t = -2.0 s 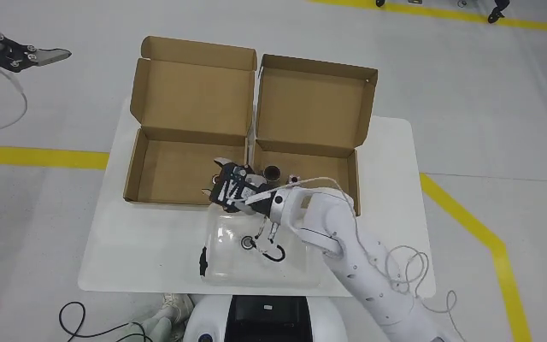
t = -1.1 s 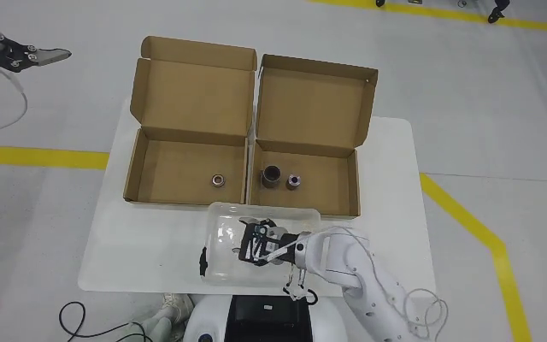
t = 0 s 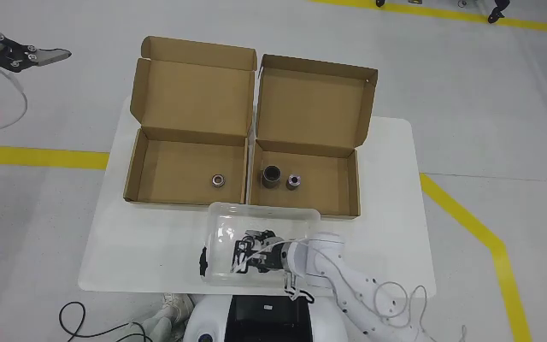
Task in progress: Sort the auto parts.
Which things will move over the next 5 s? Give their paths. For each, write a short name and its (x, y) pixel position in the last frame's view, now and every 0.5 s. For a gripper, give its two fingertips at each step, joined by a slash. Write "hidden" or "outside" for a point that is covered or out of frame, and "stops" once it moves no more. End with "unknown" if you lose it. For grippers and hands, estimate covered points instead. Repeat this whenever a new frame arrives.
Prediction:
silver roller bearing: (248, 243) (247, 242) (247, 242) (239, 231) (230, 218) (219, 194) (220, 170) (242, 169) (256, 168) (211, 162) hidden
robot's right gripper: (245, 268)/(250, 234) (243, 262)/(249, 230) (244, 254)/(247, 233) (240, 241)/(242, 234) (230, 235)/(232, 227) (208, 209)/(210, 198) (213, 182)/(217, 170) (241, 182)/(244, 169) (252, 185)/(256, 172) (200, 172)/(204, 162) (200, 169)/(204, 163)

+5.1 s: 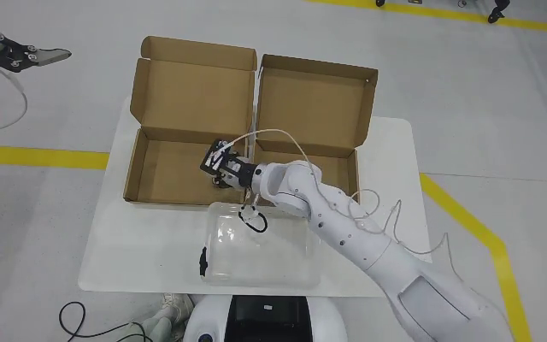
robot's right gripper: (204, 169)/(207, 163) (213, 171)/(216, 166) (210, 177)/(215, 168) (200, 179)/(217, 152) (196, 158)/(214, 129) (236, 164)/(267, 119) (284, 173)/(324, 130) (329, 195)/(375, 159) (371, 219)/(427, 186) (377, 221)/(435, 190) (377, 221)/(435, 190)

